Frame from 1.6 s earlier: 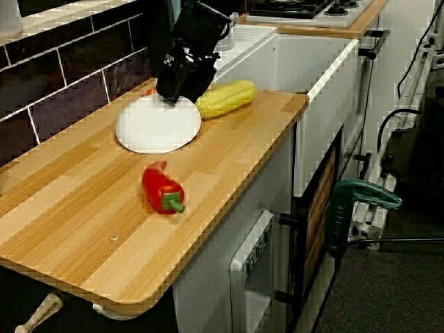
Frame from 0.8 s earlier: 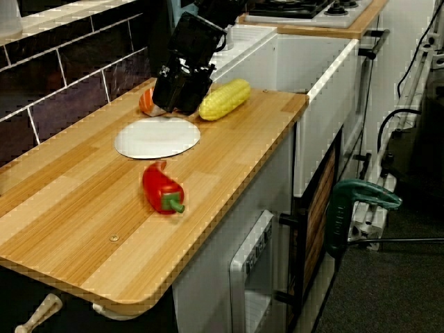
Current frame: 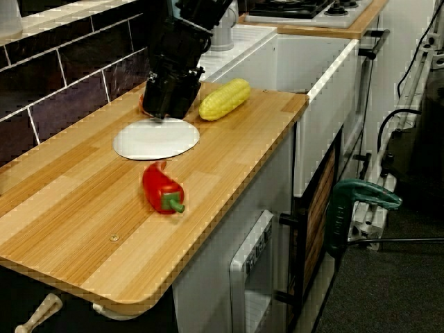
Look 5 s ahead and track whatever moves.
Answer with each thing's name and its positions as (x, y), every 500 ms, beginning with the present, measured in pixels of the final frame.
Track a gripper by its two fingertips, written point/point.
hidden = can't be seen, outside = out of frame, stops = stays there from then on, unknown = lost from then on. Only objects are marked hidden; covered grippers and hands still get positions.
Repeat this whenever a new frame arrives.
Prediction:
black robot gripper: (155, 118)/(174, 119) (145, 104)/(174, 106) (136, 91)/(174, 93) (127, 77)/(174, 80) (135, 79)/(181, 82) (147, 85)/(190, 88) (151, 86)/(193, 90) (146, 84)/(188, 88) (144, 95)/(185, 99) (143, 107)/(183, 110) (144, 110)/(180, 113)

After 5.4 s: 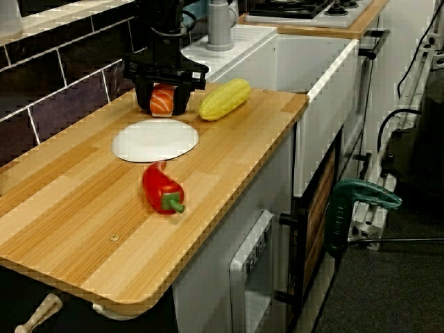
toy salmon sushi: (162, 100) (151, 94) (140, 89) (126, 90) (105, 118) (84, 148) (63, 179) (69, 180) (75, 182) (78, 190) (81, 201)
black robot gripper: (146, 112)/(178, 114) (133, 108)/(168, 110) (119, 104)/(159, 105) (104, 106)/(147, 108) (80, 136)/(128, 135) (58, 168)/(108, 164) (35, 201)/(88, 192) (42, 202)/(94, 193) (48, 204)/(100, 194) (49, 201)/(104, 189) (46, 196)/(105, 181)

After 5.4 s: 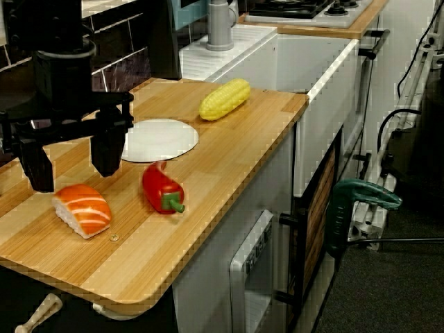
red toy chili pepper: (162, 189) (162, 189) (162, 189) (162, 189) (162, 189) (162, 189) (161, 190) (159, 191) (160, 186) (160, 167) (157, 124)
black robot gripper: (44, 191)/(106, 175) (80, 160)/(138, 150) (117, 128)/(169, 124) (120, 147)/(172, 143) (123, 166)/(176, 161) (127, 177)/(178, 172) (129, 188)/(179, 182) (133, 203)/(179, 196) (138, 197)/(174, 188) (139, 177)/(175, 169) (137, 132)/(173, 127)

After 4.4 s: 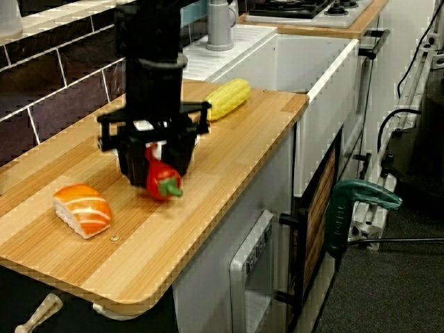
red toy chili pepper: (161, 176) (157, 133) (154, 90) (162, 71) (177, 67) (182, 81) (188, 94) (187, 101) (183, 104) (180, 106) (180, 106)
black robot gripper: (139, 186)/(176, 177) (137, 141)/(173, 135) (135, 96)/(171, 94) (144, 78)/(179, 75) (160, 76)/(192, 73) (166, 87)/(196, 85) (172, 97)/(201, 97) (168, 98)/(199, 98) (157, 93)/(194, 93) (151, 88)/(193, 88) (164, 89)/(209, 87)

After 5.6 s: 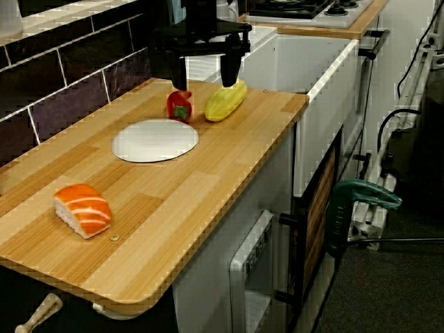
yellow toy corn cob: (225, 100) (225, 100) (225, 100) (230, 99) (234, 98) (232, 93) (214, 81) (173, 62) (163, 78) (161, 100) (161, 107)
black robot gripper: (181, 90)/(228, 87) (192, 89)/(238, 86) (203, 87)/(248, 86) (210, 97)/(249, 97) (216, 107)/(251, 109) (215, 108)/(249, 109) (194, 97)/(232, 97) (153, 80)/(194, 78) (142, 96)/(184, 93) (140, 118)/(182, 114) (139, 126)/(183, 120)

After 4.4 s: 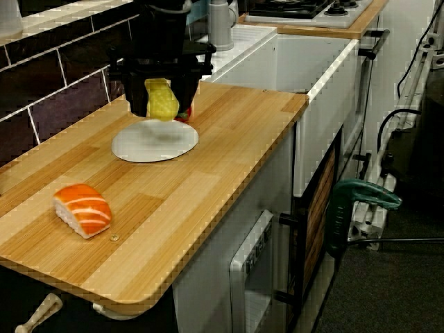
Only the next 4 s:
yellow toy corn cob: (162, 99) (161, 106) (160, 113) (159, 121) stops
black robot gripper: (140, 116)/(182, 112) (139, 124)/(183, 119) (139, 133)/(183, 126) (138, 141)/(184, 133) (123, 146)/(172, 136) (104, 150)/(155, 139) (85, 161)/(139, 149) (68, 183)/(123, 168) (51, 205)/(107, 187)

